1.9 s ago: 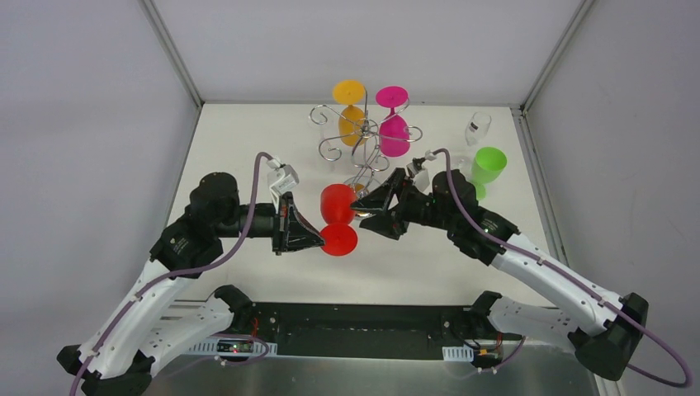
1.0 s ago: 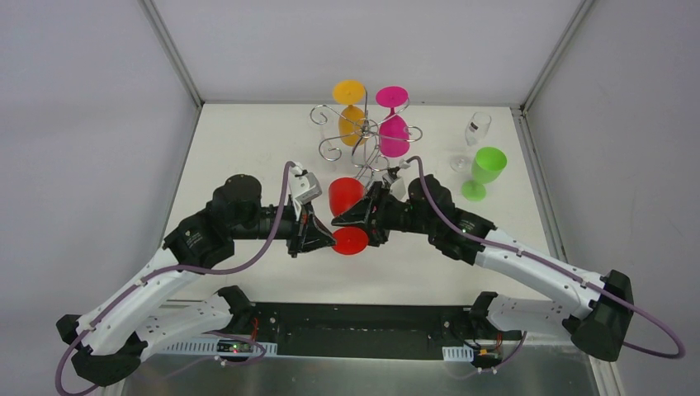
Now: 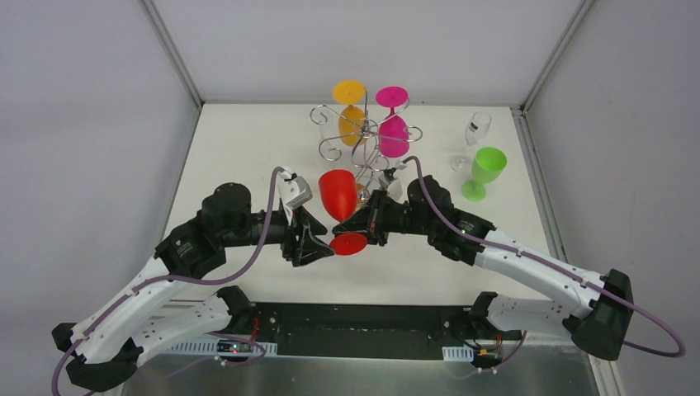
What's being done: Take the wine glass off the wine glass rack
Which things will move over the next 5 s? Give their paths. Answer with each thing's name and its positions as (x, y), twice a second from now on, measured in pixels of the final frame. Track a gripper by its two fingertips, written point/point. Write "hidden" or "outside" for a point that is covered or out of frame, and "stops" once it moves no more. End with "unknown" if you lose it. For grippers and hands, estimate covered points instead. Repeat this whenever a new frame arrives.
red wine glass: (341, 207) (356, 229) (371, 231) (375, 231) (369, 229) (358, 225) (352, 223) (349, 222) (348, 221) (347, 227) (325, 220)
robot's left gripper: (328, 231)/(335, 249) (322, 224)/(336, 245) (314, 214)/(333, 225) (315, 210)/(333, 210) (320, 212)/(331, 205) (323, 216)/(331, 209) (324, 217)/(328, 213) (326, 215)/(327, 214) (326, 215)/(327, 214) (325, 218)/(325, 218) (308, 225)/(308, 225)
robot's right gripper: (334, 232)/(334, 232) (358, 260)/(359, 261) (381, 266)/(382, 266) (389, 260)/(389, 259) (384, 255)/(384, 254) (376, 251)/(376, 250) (368, 246)/(368, 245) (367, 244)/(368, 243) (365, 241)/(368, 232) (369, 235)/(376, 219) (390, 216)/(407, 197)

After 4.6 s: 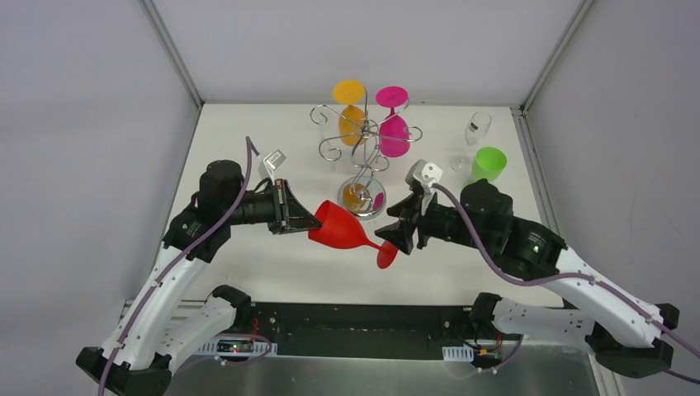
red wine glass: (347, 230) (316, 216) (284, 202) (265, 185) (261, 166) (259, 149) (259, 144) (258, 140) stops
robot's left gripper: (322, 223)/(323, 223) (298, 221)/(298, 221) (261, 204)/(261, 204) (242, 183)/(243, 183) (240, 159)/(241, 159) (241, 142)/(241, 142) (240, 138)/(241, 138) (242, 135)/(243, 134) (242, 135)/(248, 133) (237, 135)/(250, 132) (236, 132)/(250, 128)
robot's right gripper: (376, 229)/(386, 211) (394, 212)/(413, 194) (402, 213)/(423, 197) (405, 214)/(430, 198) (410, 216)/(437, 202) (416, 218)/(443, 205) (421, 219)/(449, 207) (418, 218)/(447, 206) (416, 217)/(446, 206) stops

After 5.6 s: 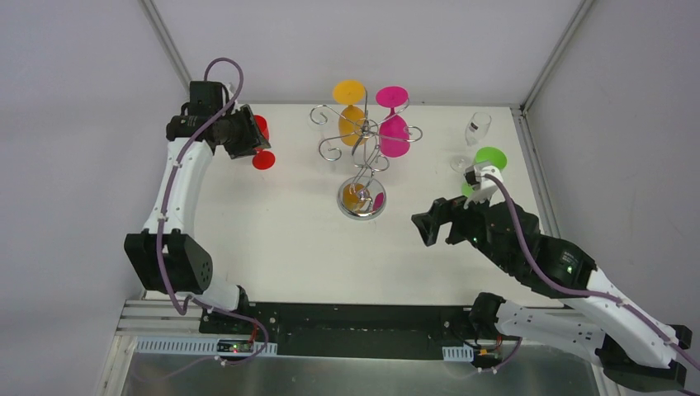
robot's left gripper: (258, 150)/(270, 144) (274, 144)/(284, 136) (294, 128)/(298, 117) (307, 126)/(311, 116) (309, 126)/(313, 117) (312, 119)/(315, 113) (314, 115)/(316, 110) stops

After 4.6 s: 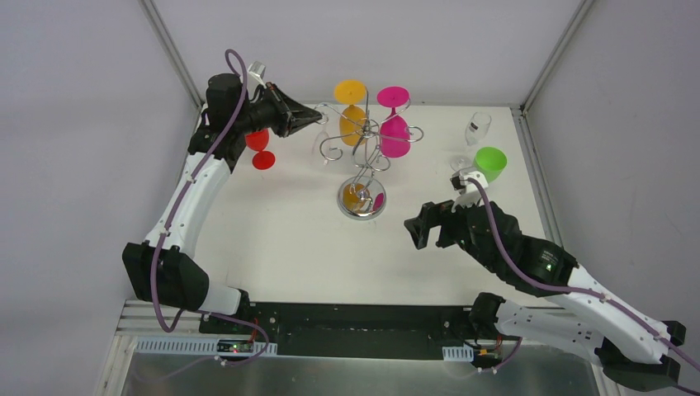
clear ribbed champagne flute: (322, 141) (315, 141) (318, 137) (320, 133) (323, 129) (329, 131) (323, 140) (312, 154) (315, 175) (323, 208) (333, 214)
robot's left gripper: (321, 113)/(321, 113) (316, 112)/(316, 112) (309, 101)/(309, 101) (314, 98)/(314, 98) (322, 97)/(322, 97) (329, 102)/(329, 102) (322, 116)/(323, 116) (310, 139)/(310, 139) (304, 170)/(304, 170) (322, 219)/(322, 220) (334, 239)/(334, 239)
robot's right gripper: (406, 220)/(439, 210) (406, 220)/(439, 210) (407, 220)/(440, 210) (408, 220)/(441, 210) (408, 220)/(441, 210) (408, 220)/(440, 211) (406, 220)/(438, 212) (404, 217)/(434, 209) (388, 219)/(416, 212) (379, 221)/(404, 221) (373, 221)/(392, 230)

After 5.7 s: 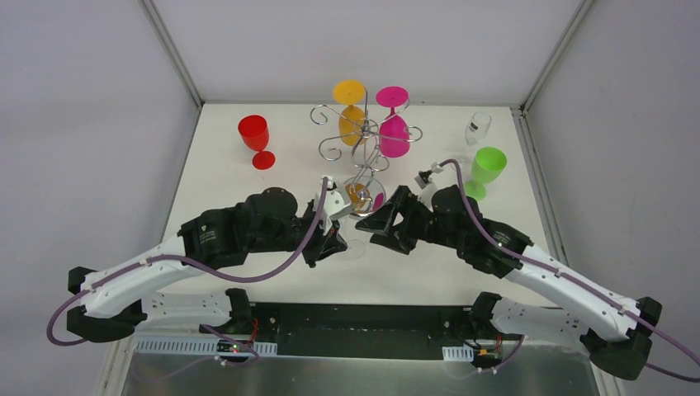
clear ribbed champagne flute: (346, 221) (347, 210) (347, 208) (346, 205) (350, 208) (366, 218) (379, 226) (381, 240) (382, 238) (379, 234) (375, 230)
robot's left gripper: (347, 246)/(347, 246) (350, 247)/(350, 247) (350, 245)/(351, 245) (351, 249)/(351, 249) (345, 243)/(351, 264) (339, 234)/(350, 262) (327, 217)/(346, 241) (319, 207)/(341, 217) (326, 209)/(340, 209) (336, 212)/(340, 209) (335, 217)/(339, 214)
robot's right gripper: (357, 225)/(370, 237) (344, 232)/(352, 241) (341, 235)/(344, 240) (341, 237)/(341, 237) (344, 240)/(344, 240) (369, 257)/(369, 257) (396, 265)/(396, 265) (405, 268)/(405, 268) (411, 261)/(411, 260) (407, 256)/(407, 256) (404, 249)/(404, 249)

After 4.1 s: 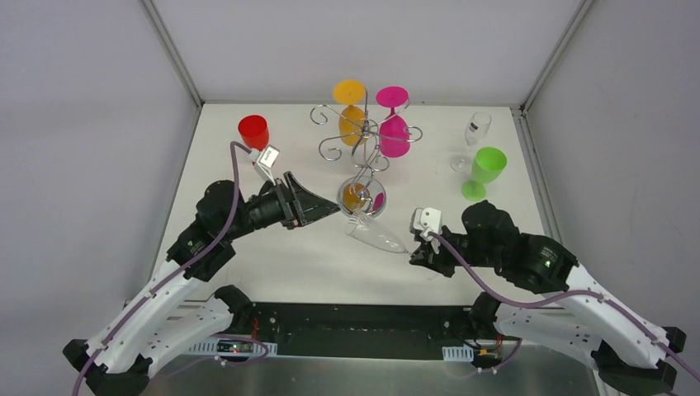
clear ribbed champagne flute: (383, 237) (378, 233) (372, 229) (368, 226) (366, 227) (367, 233) (355, 237) (318, 223) (289, 204) (262, 185) (248, 178)
robot's left gripper: (330, 207)/(339, 205) (336, 214)/(340, 211) (335, 217)/(339, 215) (335, 218)/(337, 217) (337, 217)/(337, 217) (336, 221)/(336, 221) (326, 226)/(326, 225) (293, 212)/(293, 212) (259, 193)/(259, 193) (240, 172)/(240, 172) (229, 165)/(229, 165)
robot's right gripper: (410, 258)/(410, 258) (407, 254)/(407, 254) (402, 248)/(402, 248) (398, 246)/(398, 246) (399, 245)/(399, 245) (396, 243)/(400, 229) (405, 242)/(412, 223) (409, 241)/(418, 222) (413, 237)/(424, 219) (417, 225)/(437, 210) (421, 222)/(446, 208)

